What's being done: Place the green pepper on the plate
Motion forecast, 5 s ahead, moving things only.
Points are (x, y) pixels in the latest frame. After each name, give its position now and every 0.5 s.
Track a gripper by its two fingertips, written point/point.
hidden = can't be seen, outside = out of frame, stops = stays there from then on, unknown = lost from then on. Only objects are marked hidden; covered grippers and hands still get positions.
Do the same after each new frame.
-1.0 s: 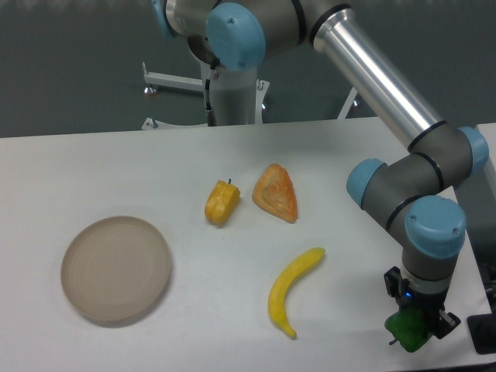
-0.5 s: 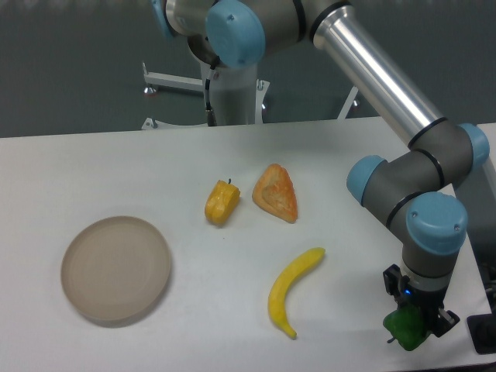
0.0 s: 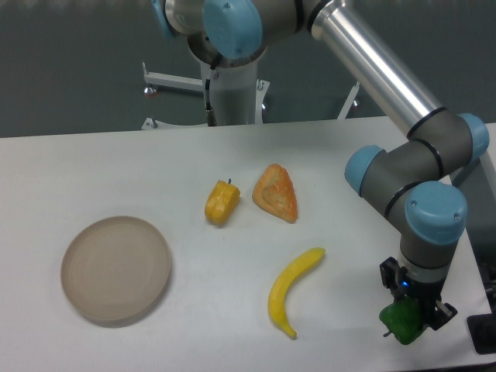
green pepper: (403, 321) (339, 294) (241, 266) (172, 262) (119, 259) (115, 263) stops
gripper: (417, 322)/(404, 310) (358, 293)/(346, 283) (238, 257)/(227, 250) (159, 251)/(147, 246) (125, 256)/(113, 251) (122, 263)/(110, 258) (123, 264)/(111, 259) (127, 265)/(106, 256) (134, 264)/(94, 249) (182, 253)/(141, 235) (241, 252)/(201, 232)

